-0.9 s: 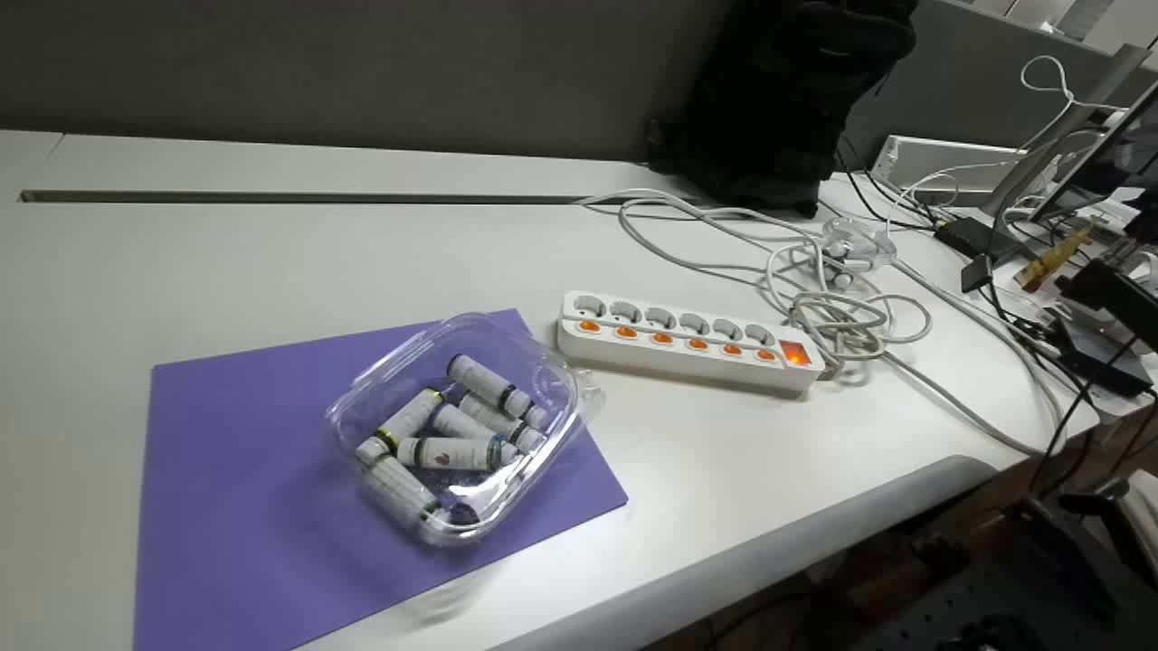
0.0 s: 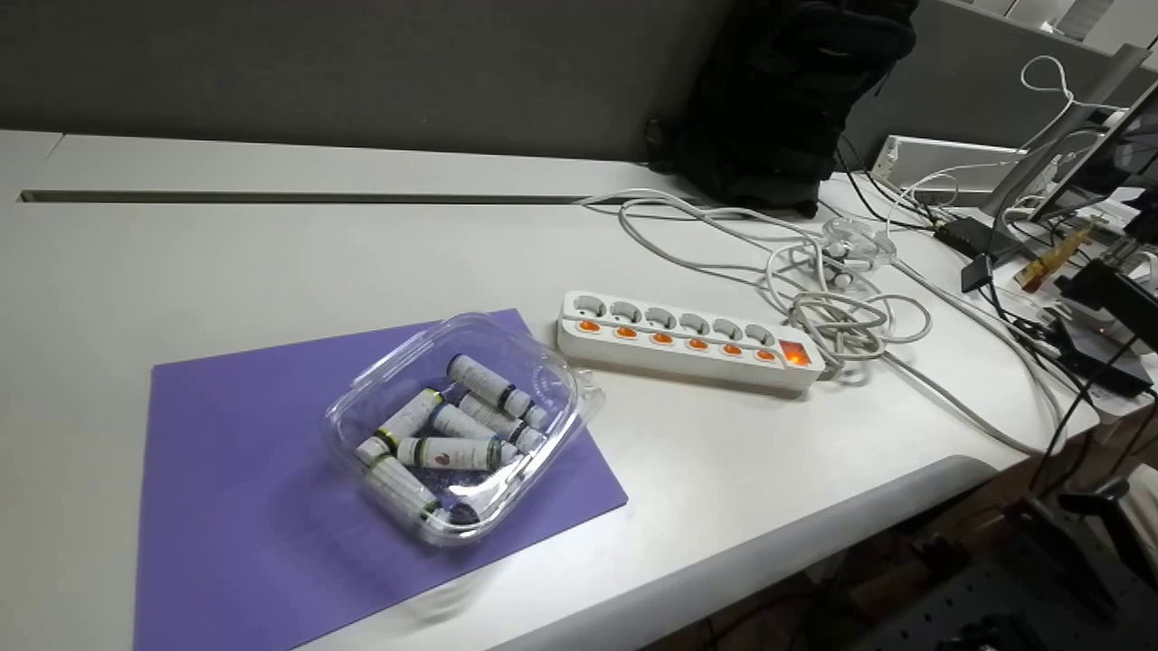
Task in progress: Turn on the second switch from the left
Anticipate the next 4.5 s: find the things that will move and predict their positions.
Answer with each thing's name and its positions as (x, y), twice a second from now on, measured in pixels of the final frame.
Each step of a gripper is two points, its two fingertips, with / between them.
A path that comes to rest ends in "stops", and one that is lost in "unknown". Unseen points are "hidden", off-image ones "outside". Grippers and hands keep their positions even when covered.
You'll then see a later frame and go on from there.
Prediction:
black robot gripper: outside outside (691, 143)/(729, 137) (685, 179)/(697, 186) (686, 215)/(691, 220) (677, 235)/(682, 241) (662, 286)/(668, 292) (654, 316)/(659, 321) (638, 324)/(644, 328) (622, 331)/(628, 335)

